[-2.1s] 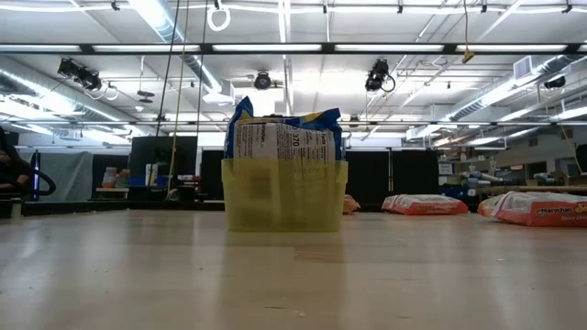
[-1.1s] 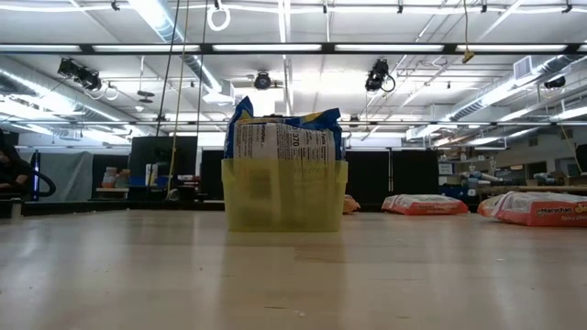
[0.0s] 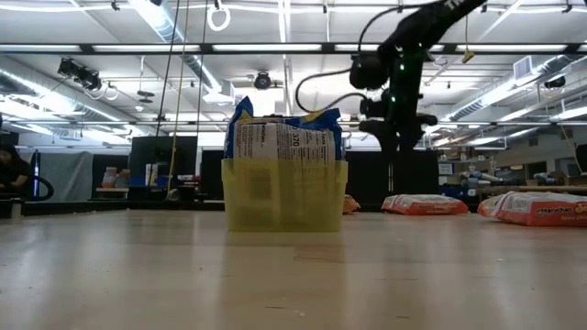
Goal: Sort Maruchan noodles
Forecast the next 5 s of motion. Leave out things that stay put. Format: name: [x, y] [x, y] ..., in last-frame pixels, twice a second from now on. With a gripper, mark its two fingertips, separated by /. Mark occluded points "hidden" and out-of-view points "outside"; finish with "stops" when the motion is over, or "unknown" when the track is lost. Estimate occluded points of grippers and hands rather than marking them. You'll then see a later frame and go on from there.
red Maruchan noodle packet: [425, 204] [425, 203] [413, 181] [365, 76] [355, 6] [332, 1] [268, 0] [165, 0] hidden hidden hidden
robot's right gripper: [387, 162]/[401, 158] [401, 202]/[415, 195] [405, 188]/[406, 188] [355, 26]/[355, 26] outside outside outside outside outside outside outside

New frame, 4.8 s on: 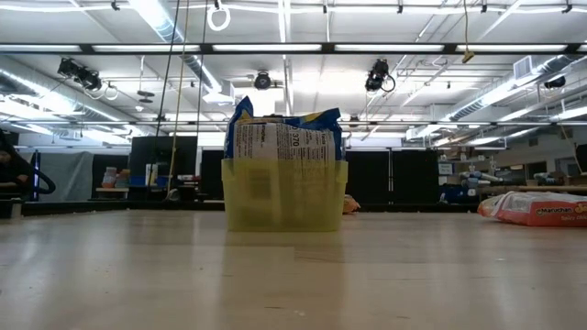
robot's left gripper: outside outside outside outside outside outside outside [244, 65]/[262, 39] [271, 174]/[293, 159] [287, 202]/[310, 187] [285, 210]/[302, 200]
robot's right gripper: outside outside outside outside outside outside outside outside outside outside/[359, 12] outside

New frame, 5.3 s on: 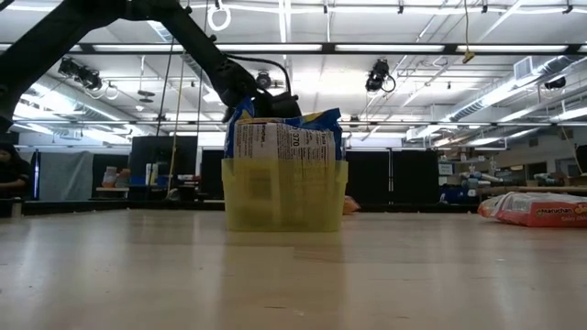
red-orange Maruchan noodle packet: [323, 204] [320, 204] [320, 204] [320, 204] [319, 204] [316, 204] hidden hidden [130, 23] hidden hidden
robot's left gripper: [283, 211]/[294, 206] [283, 190]/[285, 189] [293, 197]/[307, 188] [296, 206]/[312, 188] [287, 214]/[306, 197] [286, 210]/[299, 198] [287, 208]/[288, 208] [268, 125]/[269, 125] outside outside outside

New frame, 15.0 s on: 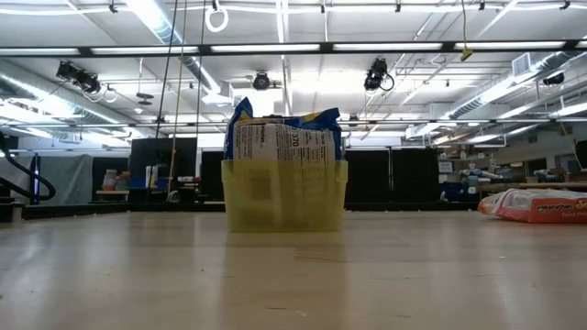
red-orange Maruchan noodle packet: hidden hidden [0, 163] [5, 158] [9, 152] [2, 151] hidden hidden hidden hidden hidden
robot's left gripper: outside outside outside outside outside outside outside outside outside outside outside/[5, 164]

